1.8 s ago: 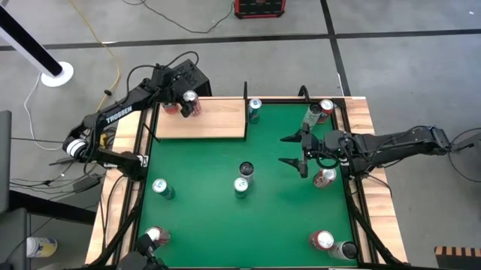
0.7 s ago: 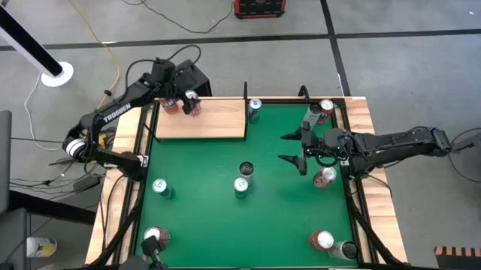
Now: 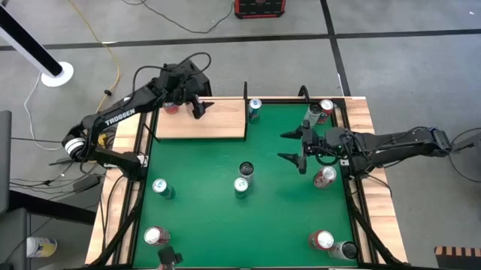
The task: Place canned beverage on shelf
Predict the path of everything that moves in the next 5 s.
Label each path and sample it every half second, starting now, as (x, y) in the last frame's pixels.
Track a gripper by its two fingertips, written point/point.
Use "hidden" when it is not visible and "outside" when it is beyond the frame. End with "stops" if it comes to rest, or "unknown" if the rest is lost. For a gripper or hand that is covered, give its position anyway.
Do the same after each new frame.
robot's left gripper: (208, 86)/(214, 102) (211, 90)/(217, 104) (210, 100)/(210, 100) (216, 99)/(216, 99) (207, 99)/(207, 99) (206, 99)/(206, 99) (201, 99)/(201, 99) (203, 98)/(203, 98) (213, 106)/(213, 106) (191, 120)/(191, 120) (177, 127)/(177, 127)
robot's right gripper: (277, 153)/(280, 136) (277, 154)/(280, 136) (277, 150)/(280, 133) (277, 148)/(280, 133) (277, 147)/(280, 131) (277, 146)/(280, 130) (277, 145)/(280, 129) (277, 145)/(280, 130) (273, 138)/(278, 123) (262, 120)/(269, 107) (260, 116)/(267, 104)

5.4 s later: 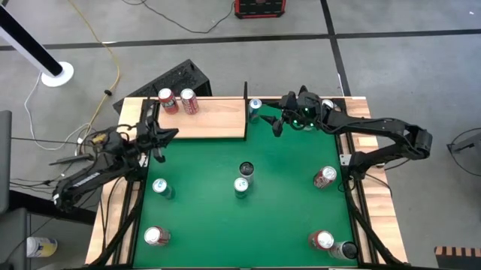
robot's left gripper: (178, 129)/(178, 129) (181, 133)/(181, 133) (182, 135)/(182, 135) (182, 135)/(182, 135) (182, 137)/(182, 137) (181, 142)/(181, 142) stops
robot's right gripper: (260, 116)/(266, 104) (260, 116)/(267, 104) (259, 116)/(266, 105) (257, 114)/(264, 104) (254, 111)/(261, 102) (248, 109)/(255, 100) stops

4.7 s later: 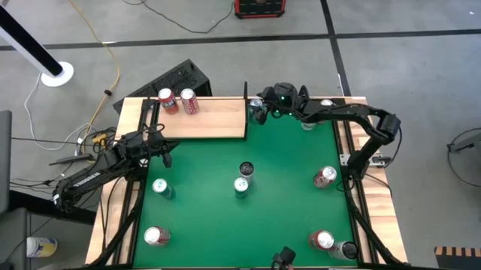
slim blue and silver can: (255, 111) (256, 111) (256, 112) (256, 112) (256, 112) (257, 108) (260, 93) (240, 89) (220, 97) (213, 100) (215, 100)
robot's right gripper: (249, 106)/(257, 96) (248, 108)/(256, 98) (248, 109)/(255, 98) (250, 105)/(258, 95) (249, 109)/(256, 100) (250, 108)/(257, 100) (258, 82)/(268, 74) (228, 88)/(235, 77) (207, 92)/(213, 83) (207, 97)/(213, 89) (208, 97)/(215, 87)

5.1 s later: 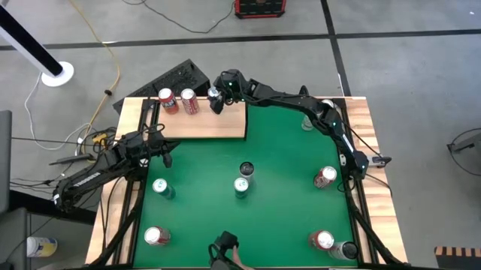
robot's right gripper: (207, 98)/(216, 87) (211, 89)/(220, 75) (236, 106)/(245, 90) (224, 98)/(233, 89) (228, 89)/(229, 89) (230, 86)/(230, 86) (229, 86)/(229, 86) (226, 80)/(226, 80) (220, 88)/(220, 88) (223, 89)/(223, 89) (223, 94)/(223, 94)

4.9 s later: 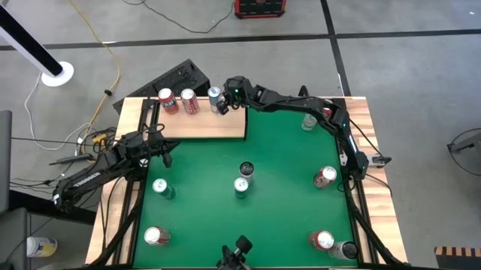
slim blue and silver can: (215, 100) (214, 100) (212, 100) (212, 100) (212, 100) (211, 100) (210, 100) (210, 100) (209, 100) (207, 101) (205, 102)
robot's right gripper: (223, 93)/(223, 93) (220, 95)/(220, 95) (220, 93)/(220, 93) (220, 89)/(220, 89) (220, 92)/(220, 92) (216, 93)/(216, 93) (216, 92)/(216, 92) (216, 91)/(216, 91) (215, 93)/(215, 92) (215, 92)/(215, 92) (213, 89)/(213, 89)

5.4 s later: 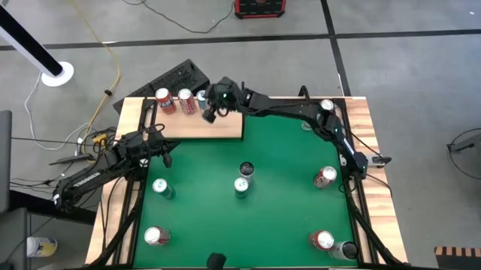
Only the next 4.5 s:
robot's right gripper: (204, 96)/(204, 96) (203, 102)/(203, 102) (202, 107)/(202, 107) (203, 105)/(203, 105) (203, 102)/(203, 102) (204, 103)/(204, 103) (256, 98)/(256, 98) (307, 103)/(308, 103) (309, 104)/(321, 101) (303, 112)/(320, 107)

